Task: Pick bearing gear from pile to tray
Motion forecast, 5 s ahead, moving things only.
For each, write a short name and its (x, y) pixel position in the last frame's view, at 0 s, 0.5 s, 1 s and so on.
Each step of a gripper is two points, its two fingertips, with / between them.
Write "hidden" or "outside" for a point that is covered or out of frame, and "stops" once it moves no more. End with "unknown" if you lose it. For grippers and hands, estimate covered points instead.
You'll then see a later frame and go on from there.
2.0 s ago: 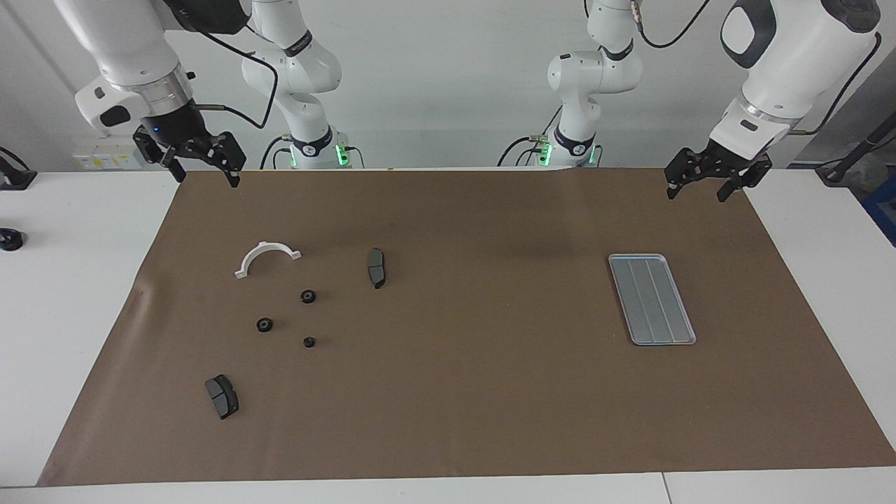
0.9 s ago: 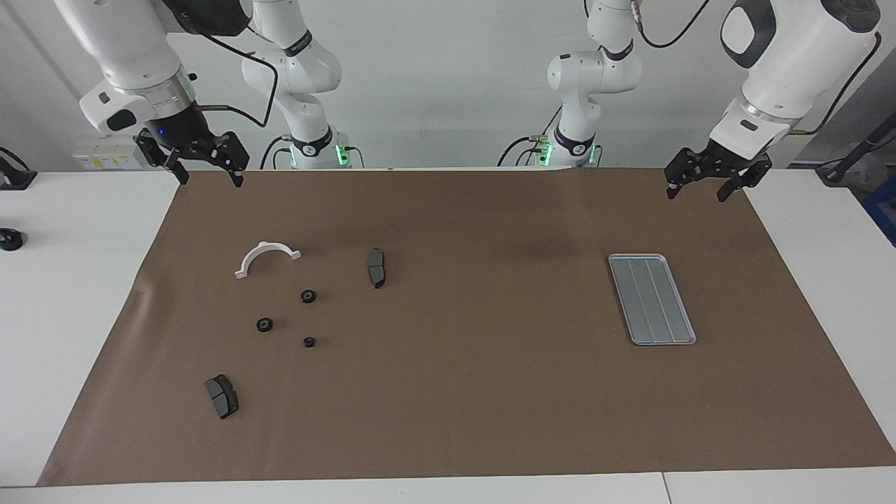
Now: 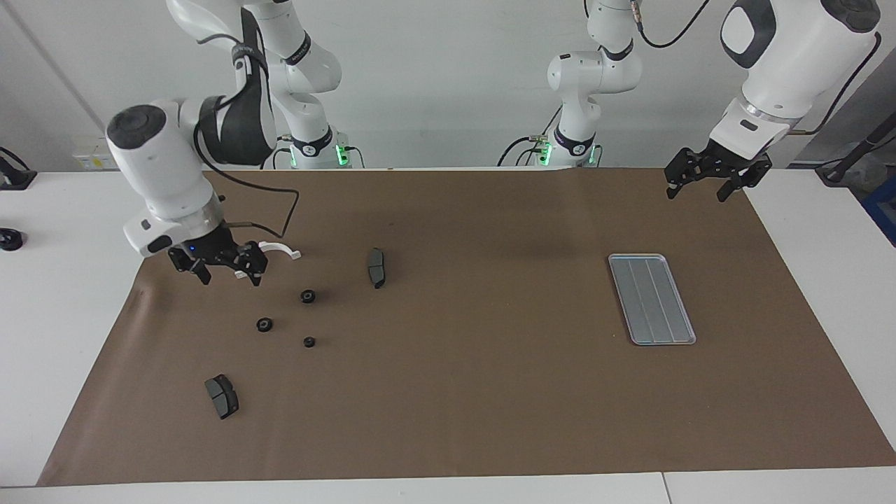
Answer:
black bearing gear: (265, 325) (265, 325) (265, 325) (265, 325) (263, 325) (270, 325) (350, 316) (395, 314) (465, 334) stops
robot's left gripper: (674, 195)/(721, 196) (674, 195)/(721, 196) (674, 195)/(721, 196) (674, 195)/(721, 196) (674, 195)/(721, 196) (674, 195)/(721, 196) (674, 195)/(721, 196) (674, 195)/(721, 196) (673, 194)/(720, 196) (656, 207)/(705, 211) (573, 255)/(622, 261)
robot's right gripper: (209, 279)/(255, 281) (238, 315)/(278, 315) (248, 318)/(281, 317) (250, 323)/(277, 322) (255, 326)/(270, 325) (262, 323)/(277, 325) (358, 312)/(373, 314) (450, 328)/(464, 331) (456, 332)/(474, 336) (412, 318)/(453, 328) (307, 306)/(350, 306)

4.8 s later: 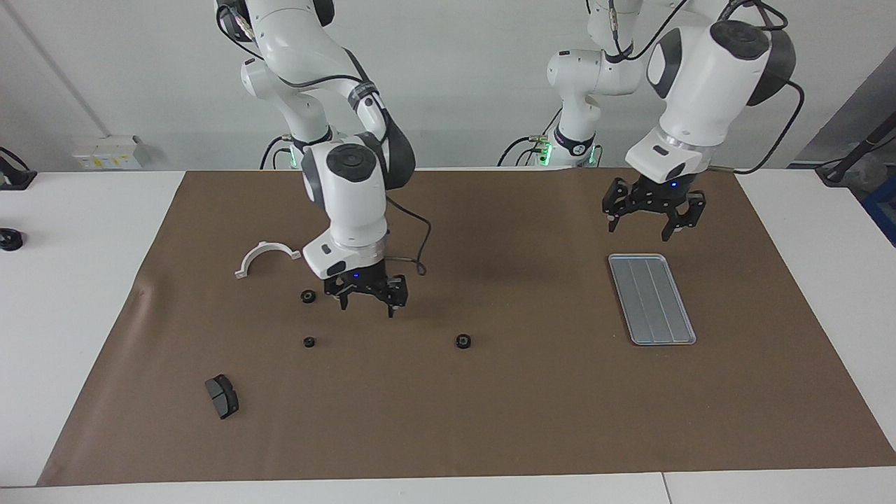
black bearing gear: (463, 340) (463, 340) (463, 340) (463, 340) (463, 340) (463, 340) (474, 343) (517, 332) (592, 304) (647, 286) (660, 283)
black bearing gear: (308, 295) (308, 295) (308, 295) (308, 295) (308, 295) (306, 297) (312, 297) (358, 302) (425, 324) (454, 345) (456, 349)
robot's left gripper: (605, 236)/(655, 243) (527, 280)/(572, 283) (473, 325)/(515, 324) (456, 332)/(496, 331) (441, 339)/(479, 336) (444, 341)/(471, 339) (465, 348)/(479, 347) (502, 337)/(516, 335) (588, 300)/(603, 300) (652, 286)/(667, 286) (650, 283)/(663, 282)
robot's right gripper: (333, 306)/(376, 311) (291, 307)/(331, 300) (294, 295)/(320, 288) (293, 297)/(316, 292) (296, 298)/(316, 293) (299, 298)/(313, 294) (296, 297)/(311, 296) (348, 295)/(364, 295) (425, 319)/(440, 320) (450, 344)/(467, 345) (407, 336)/(448, 341)

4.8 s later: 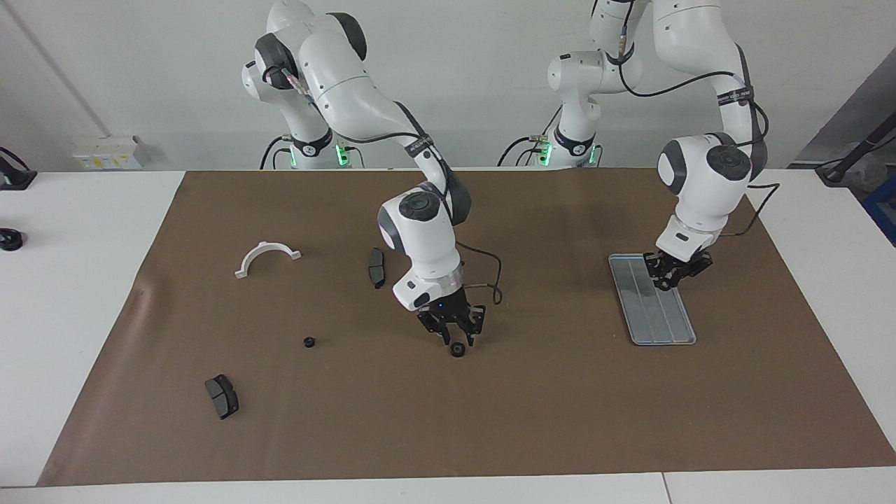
small black bearing gear: (309, 342) (309, 342) (309, 342) (309, 342) (309, 342) (309, 342) (309, 341) (307, 336) (331, 329) (339, 328) (347, 327)
robot's left gripper: (658, 284)/(672, 283) (649, 281)/(663, 280) (644, 282)/(683, 281) (600, 291)/(643, 294) (517, 318)/(559, 321) (477, 333)/(518, 336) (467, 334)/(508, 337) (448, 350)/(488, 350) (436, 350)/(473, 349) (452, 355)/(468, 354) (475, 349)/(491, 347)
robot's right gripper: (440, 342)/(471, 343) (347, 326)/(390, 330) (270, 335)/(314, 331) (291, 345)/(329, 340) (299, 343)/(321, 339) (306, 341)/(317, 340) (305, 340)/(315, 339) (302, 332)/(313, 333) (336, 324)/(347, 325) (333, 326)/(344, 327) (353, 322)/(364, 323)

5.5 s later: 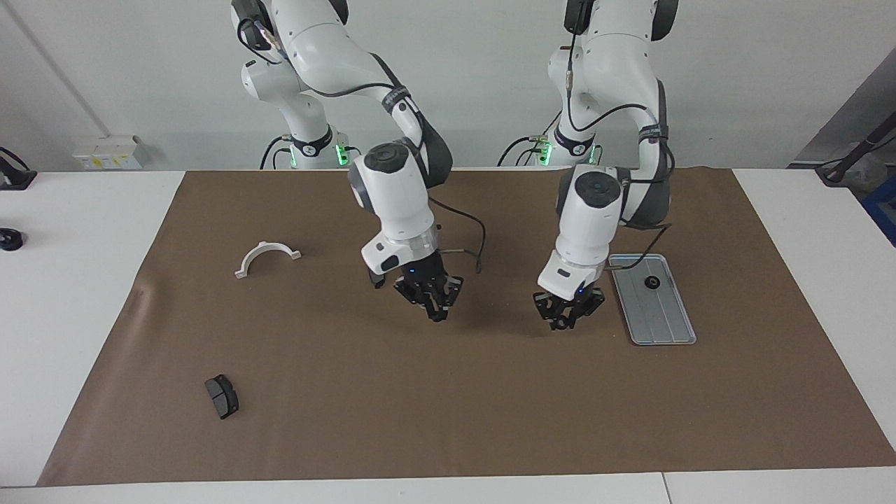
black bearing gear: (561, 323) (657, 307) (665, 319) stops
small black bearing gear: (437, 316) (475, 335) stops
robot's left gripper: (565, 324)/(580, 322) (655, 312)/(670, 310) (664, 324)/(678, 322) (657, 325)/(685, 320) (613, 319)/(656, 319) (535, 320)/(578, 324) (477, 337)/(519, 339) (467, 342)/(509, 344) (453, 344)/(490, 345) (458, 342)/(485, 343) (472, 341)/(482, 341)
robot's right gripper: (445, 317)/(455, 318) (466, 334)/(482, 334) (405, 344)/(447, 348) (270, 310)/(317, 319) (199, 260)/(243, 268) (164, 209)/(211, 215) (158, 186)/(207, 192) (168, 185)/(220, 189) stops

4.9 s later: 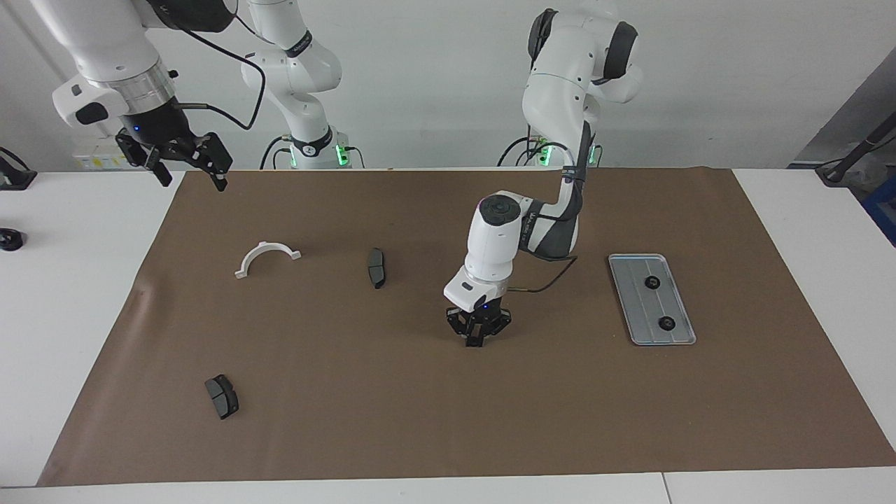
small black bearing gear: (473, 342) (496, 324) (590, 288) (633, 284) (647, 292) stops
robot's left gripper: (469, 344)/(479, 344) (508, 321)/(518, 320) (589, 290)/(599, 289) (645, 293)/(654, 292) (641, 295)/(651, 294) (633, 295)/(658, 293) (640, 275)/(682, 277) (686, 235)/(733, 239) (704, 216)/(754, 221) (692, 207)/(740, 213) (688, 205)/(736, 211)

